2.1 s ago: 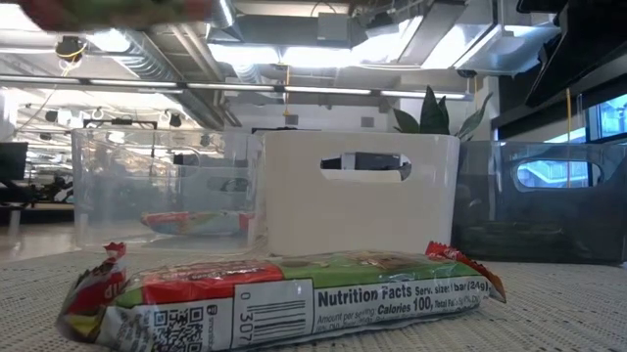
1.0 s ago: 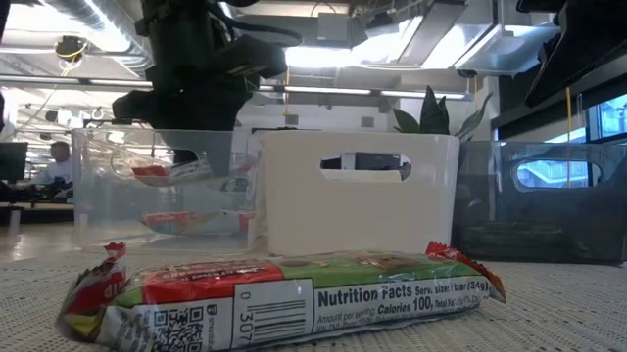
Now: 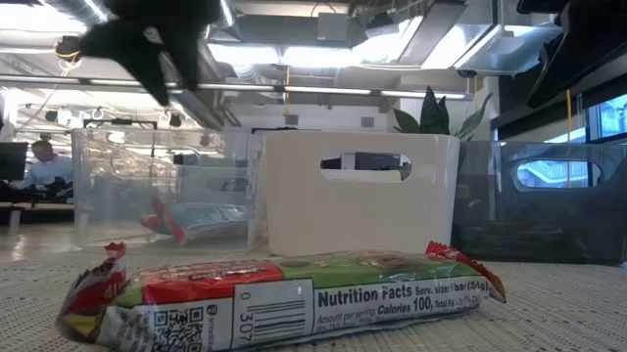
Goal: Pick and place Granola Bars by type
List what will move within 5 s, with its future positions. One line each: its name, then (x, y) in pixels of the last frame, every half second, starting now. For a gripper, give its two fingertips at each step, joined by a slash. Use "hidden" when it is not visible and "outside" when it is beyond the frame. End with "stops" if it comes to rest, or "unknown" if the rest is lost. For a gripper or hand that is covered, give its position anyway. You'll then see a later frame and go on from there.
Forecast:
robot's left gripper: (170, 106)/(195, 91) outside/(23, 71) outside outside outside outside outside outside outside outside outside
robot's right gripper: (541, 85)/(532, 99) (542, 85)/(532, 99) (540, 82)/(530, 97) (533, 75)/(524, 92) (534, 75)/(525, 92) (534, 75)/(525, 92) (533, 72)/(524, 90) (529, 65)/(520, 86) (528, 64)/(519, 85) (536, 61)/(525, 84) (536, 62)/(525, 84)

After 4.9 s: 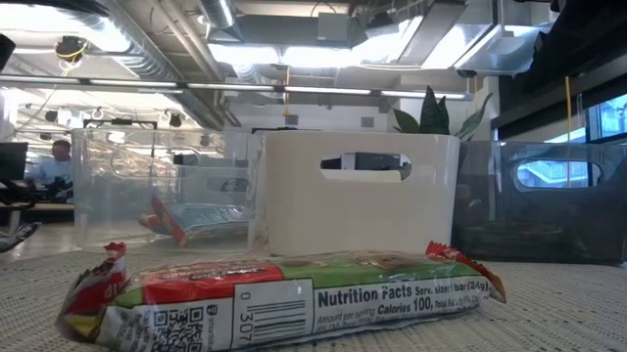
dark-wrapped granola bar: (6, 242) (20, 206) hidden hidden hidden hidden hidden hidden hidden (458, 76) (473, 115)
clear plastic bin: (168, 191) (168, 191) (186, 191) stops
robot's right gripper: (536, 62)/(525, 84) (528, 47)/(517, 74) outside outside outside outside outside outside outside outside/(419, 19) (457, 96)/(464, 110)

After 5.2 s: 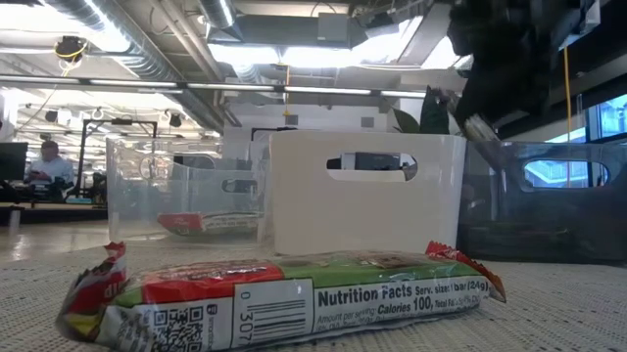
red and green granola bar: (212, 224) (212, 224) (212, 224) (212, 224) (210, 224) (204, 225) (198, 226) stops
dark-wrapped granola bar: (480, 135) (493, 161) (493, 165) (495, 174) (502, 204) (506, 209) (509, 214) stops
clear plastic bin: (190, 192) (190, 192) (190, 192) (190, 192) (189, 191) (181, 191) (174, 190) stops
robot's left gripper: outside outside outside (240, 77)/(243, 74) (252, 131)/(254, 129) (236, 172)/(238, 169) (232, 176)/(232, 172) (236, 148)/(236, 143) (245, 110)/(246, 100) stops
robot's right gripper: (458, 112)/(465, 125) (474, 166)/(481, 173) (482, 168)/(490, 176) (483, 167)/(495, 178) (473, 152)/(505, 178) (436, 9)/(465, 55) outside/(488, 0) outside outside outside outside

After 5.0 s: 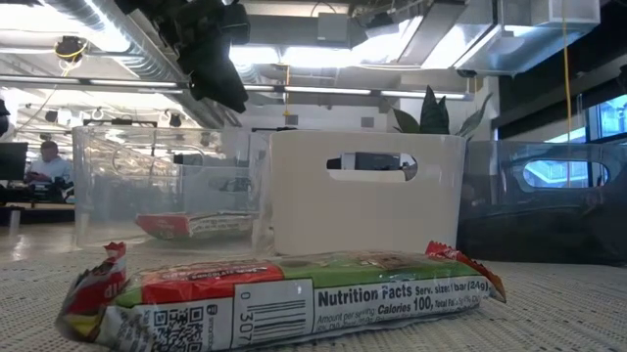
orange and white granola bar: hidden hidden hidden (490, 44) (387, 113) hidden hidden hidden hidden hidden hidden
robot's left gripper: (245, 109)/(247, 99) (245, 110)/(246, 100) (244, 110)/(246, 100) (236, 89)/(237, 76) (214, 67)/(212, 50) (213, 66)/(212, 50) (214, 66)/(212, 49) (220, 61)/(218, 42) (222, 62)/(221, 42) (254, 36)/outside outside
robot's right gripper: outside outside outside outside/(512, 13) (349, 106)/(369, 116) (357, 188)/(377, 195) (353, 189)/(375, 197) (337, 122)/(370, 144) outside/(429, 16) outside outside/(573, 16)

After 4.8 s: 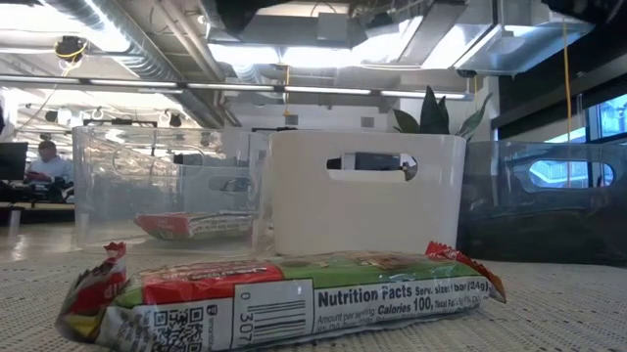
red and green granola bar: (282, 299) (282, 299) (282, 299) (282, 299) (298, 301) (317, 303) (335, 303) (351, 297) (351, 262) (342, 93) (324, 18)
dark-wrapped granola bar: (513, 215) (513, 215) (513, 215) (513, 215) (518, 215) (524, 216) (529, 216) (536, 216) stops
white plastic bin: (367, 196) (367, 196) (367, 196) (367, 196) (372, 196) (377, 196) (381, 196) stops
robot's left gripper: outside (338, 22)/outside (316, 111)/(362, 9) (323, 202)/(379, 195) (298, 282)/(342, 336) (321, 283)/(394, 330) (318, 291)/(375, 345) (317, 301)/(343, 339) (321, 304)/(337, 326) (347, 112)/(367, 85) (212, 43)/(221, 36)
robot's right gripper: outside outside/(605, 33) outside/(608, 57) outside/(608, 61) outside/(610, 72) stops

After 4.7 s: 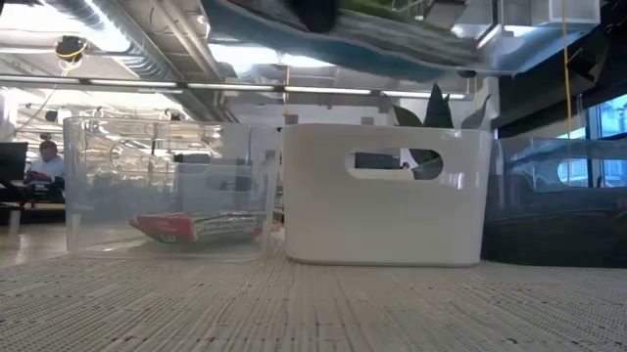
red and green granola bar: (338, 25) (315, 13) (292, 0) (254, 41) (190, 108) (172, 176) (161, 220) stops
robot's left gripper: (311, 46)/(325, 19) (246, 13)/(260, 5) (260, 5)/outside (226, 41)/(245, 37) (186, 121)/(209, 119) (213, 139)/(235, 138) (217, 105)/(237, 106) (236, 98)/(250, 100) (282, 141)/(299, 143) (297, 182)/(318, 178) (299, 199)/(321, 194)
robot's right gripper: outside/(610, 74) outside/(610, 74) outside/(610, 74) outside/(610, 75) outside/(607, 74) outside/(608, 75) outside/(606, 65) outside/(574, 38) (517, 5)/(507, 42) (490, 24)/(491, 56) (482, 36)/(486, 65)

